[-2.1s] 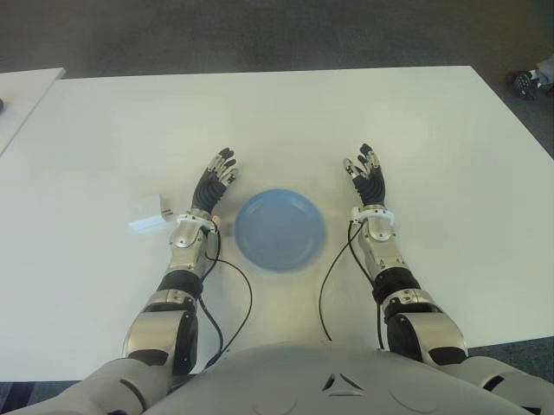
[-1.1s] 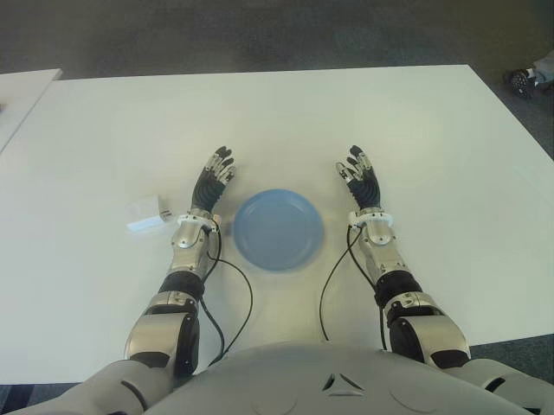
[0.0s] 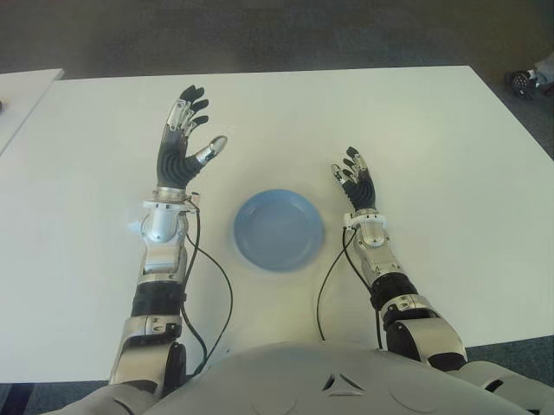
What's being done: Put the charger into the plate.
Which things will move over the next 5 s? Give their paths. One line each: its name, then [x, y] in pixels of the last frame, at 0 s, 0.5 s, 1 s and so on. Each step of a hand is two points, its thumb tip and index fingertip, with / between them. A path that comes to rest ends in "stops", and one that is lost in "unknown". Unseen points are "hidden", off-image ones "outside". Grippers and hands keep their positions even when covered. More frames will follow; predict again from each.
left robot hand: [226, 137]/[203, 89] [224, 154]/[193, 93] [216, 168]/[184, 103] [207, 184]/[182, 127] [202, 193]/[180, 140] [195, 204]/[177, 155] [193, 211]/[178, 169] [191, 212]/[177, 176] [186, 212]/[172, 179] [180, 215]/[165, 183] [176, 217]/[160, 184]

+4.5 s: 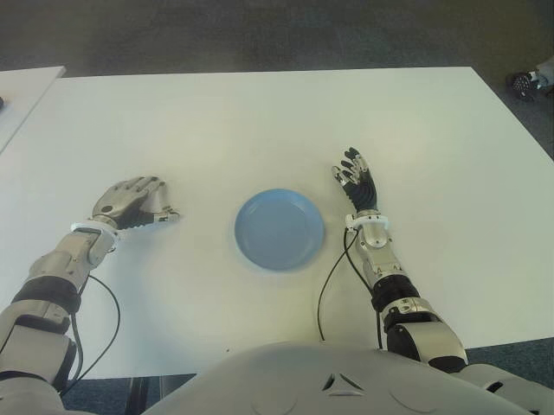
white charger: [147, 213] [144, 212] [141, 212] [142, 214] [143, 217] [147, 219] [158, 223] [162, 220] [180, 199] [210, 179] [228, 184]
left robot hand: [179, 215]/[164, 183] [176, 217]/[160, 184] [173, 220]/[155, 185] [173, 221]/[155, 190] [174, 222]/[154, 194] [180, 223]/[157, 197] [193, 228]/[171, 204] [197, 223]/[175, 200] [216, 200]/[194, 173] [248, 177]/[225, 148] [265, 184]/[244, 154]

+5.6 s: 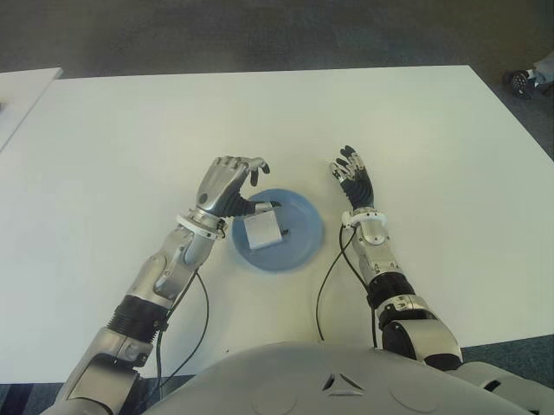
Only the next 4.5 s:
white charger: [263, 230] [273, 234] [279, 237] stops
left robot hand: [281, 205]/[268, 172] [293, 222]/[287, 180] [300, 236]/[300, 181] [291, 229]/[291, 167] [241, 163]/[236, 123] [228, 153]/[221, 124] [225, 161]/[219, 138] [223, 169]/[216, 152] stops

